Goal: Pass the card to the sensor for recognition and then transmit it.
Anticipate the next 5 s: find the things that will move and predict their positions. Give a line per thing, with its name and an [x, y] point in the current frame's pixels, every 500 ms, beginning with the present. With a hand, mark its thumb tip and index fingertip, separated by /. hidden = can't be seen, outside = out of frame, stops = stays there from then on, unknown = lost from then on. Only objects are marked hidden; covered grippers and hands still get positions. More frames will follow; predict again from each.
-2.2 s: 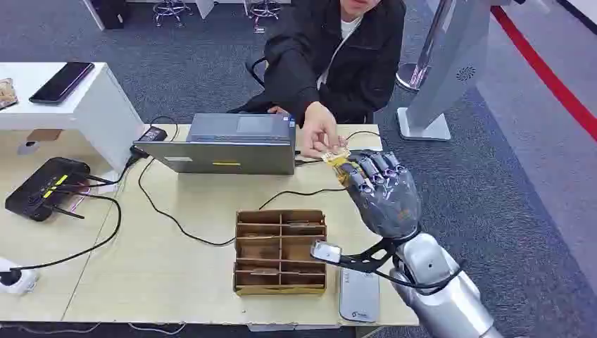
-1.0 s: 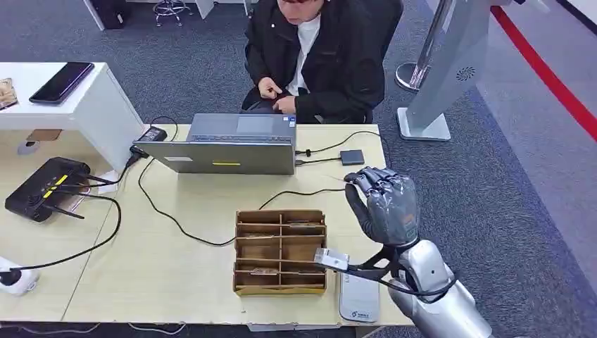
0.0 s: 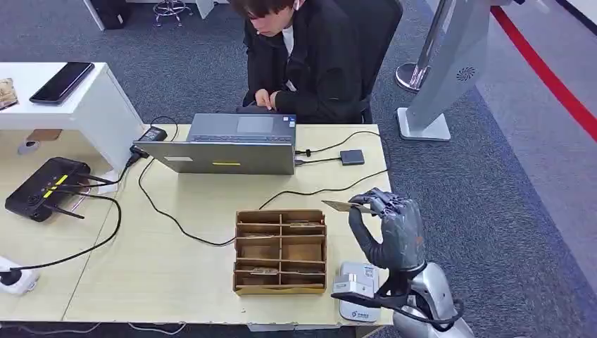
yellow printed card: [349, 207] [338, 218] [330, 230] [326, 244] [327, 251] [330, 263] [333, 270] [334, 275] [333, 280] [332, 284] [334, 287]
robot hand: [354, 209]/[351, 201] [347, 221]/[343, 212] [341, 231]/[337, 222] [338, 243]/[334, 233] [340, 250]/[336, 241] [343, 262]/[340, 252] [345, 269]/[342, 259] [345, 272]/[342, 263] [344, 277]/[342, 268] [343, 282]/[342, 272] [345, 285]/[344, 274]
human hand on the right: [274, 96]/[274, 107] [276, 96]/[277, 108] [277, 97]/[278, 109] [277, 97]/[278, 109] [277, 97]/[278, 109] [277, 97]/[278, 109] [277, 97]/[278, 109] [277, 96]/[278, 108] [277, 96]/[278, 108] [298, 141]/[308, 165] [317, 195]/[332, 233]

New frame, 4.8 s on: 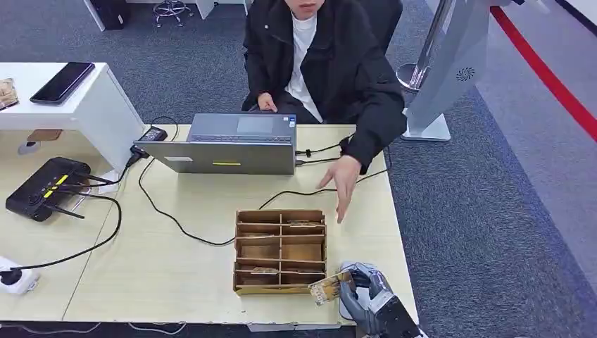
yellow printed card: [332, 287] [337, 289] [341, 287] [346, 286] [351, 285] stops
cardboard divider box: [280, 252] [275, 253] [268, 253] stops
robot hand: [343, 284]/[342, 274] [347, 286]/[347, 275] [351, 284]/[352, 275] [355, 284]/[356, 274] [360, 283]/[361, 273] [362, 283]/[363, 272] stops
human hand on the right: [319, 186]/[339, 222] [314, 209]/[323, 248] [345, 240]/[367, 253] [332, 261]/[366, 263] [327, 252]/[370, 263] [311, 184]/[338, 200] [283, 89]/[279, 100] stops

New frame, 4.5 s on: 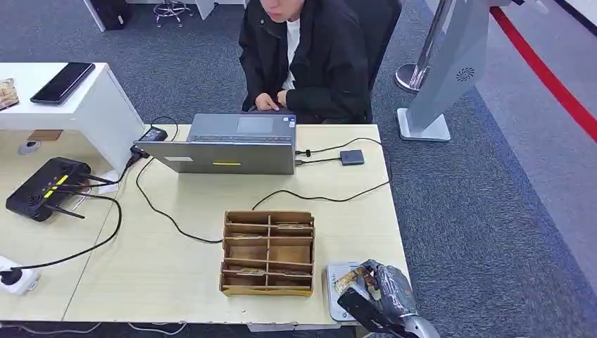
yellow printed card: [353, 281] [353, 281] [353, 282] [346, 281] [334, 271] [335, 251] [344, 211] [351, 168] [356, 143] [283, 67] [273, 97]
robot hand: [360, 280]/[362, 268] [360, 281]/[362, 268] [361, 281]/[363, 269] [354, 279]/[355, 267] [343, 268]/[344, 257] [346, 249]/[345, 238] [353, 212]/[351, 201] [358, 170]/[355, 159] [360, 148]/[354, 135] [360, 159]/[349, 114] [342, 177]/[338, 124]
human hand on the right: [284, 91]/[282, 103] [284, 91]/[282, 103] [284, 91]/[282, 103] [284, 91]/[282, 103] [281, 89]/[280, 99] [278, 86]/[280, 96] [324, 127]/[317, 153] [345, 143]/[329, 163] [350, 141]/[334, 135] [284, 56]/[275, 73] [272, 89]/[266, 96]

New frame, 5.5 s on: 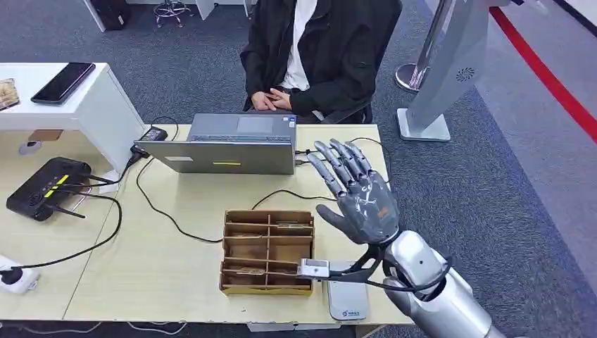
robot hand: [319, 207]/[310, 156] [297, 242]/[273, 196] [297, 256]/[271, 210] [301, 252]/[281, 204] [301, 247]/[282, 201] [296, 245]/[276, 203] [294, 245]/[277, 208] [294, 244]/[281, 213] [293, 242]/[284, 217] [293, 234]/[288, 224] [293, 233]/[288, 224]

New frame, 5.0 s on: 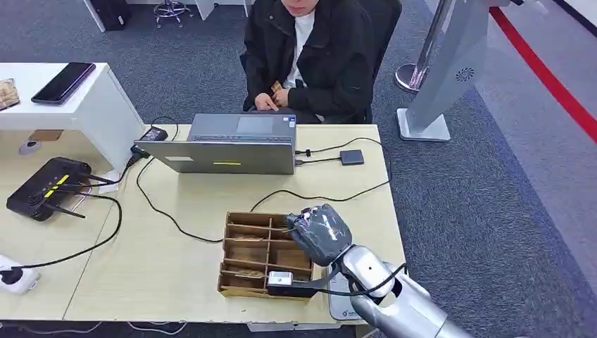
yellow printed card: [278, 89] [277, 89] [277, 64] [331, 119] [312, 139] [306, 129] [307, 118] hidden hidden hidden hidden
yellow printed card: [295, 230] [291, 223] [284, 195] [294, 168] [304, 143] [308, 130] [309, 119] hidden hidden hidden hidden
robot hand: [293, 233]/[288, 224] [289, 227]/[285, 218] [294, 204]/[290, 195] [306, 178]/[302, 168] [309, 151]/[306, 139] [312, 152]/[312, 127] [316, 155]/[325, 106] [316, 145]/[338, 86] [371, 141]/[409, 79] [450, 170]/[495, 117] [499, 216]/[545, 178]
human hand on the left: [274, 103]/[278, 110] [274, 103]/[278, 110] [274, 103]/[278, 110] [274, 103]/[278, 110] [274, 103]/[278, 110] [274, 103]/[278, 110] [272, 103]/[276, 110] [268, 103]/[272, 110] [257, 106]/[263, 113] [254, 110]/[250, 115] [255, 111]/[247, 119]
human hand on the right: [280, 90]/[273, 96] [279, 90]/[273, 96] [277, 56]/[260, 65] [331, 105]/[301, 119] [312, 126]/[281, 125] [301, 120]/[281, 109] [292, 108]/[282, 98] [281, 94]/[272, 100] stops

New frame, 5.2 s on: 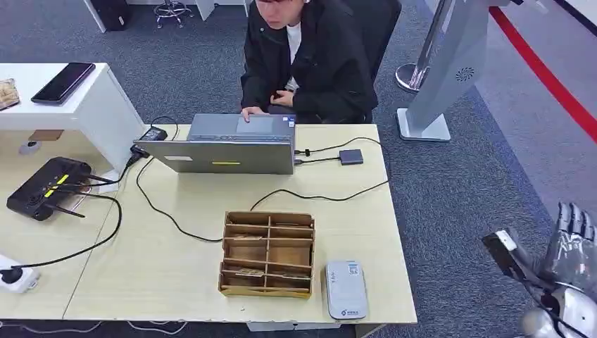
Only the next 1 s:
robot hand: [516, 235]/[562, 204] [488, 315]/[525, 292] outside
human hand on the left: [255, 111]/[247, 120] [256, 110]/[246, 118] [243, 105]/[236, 111]

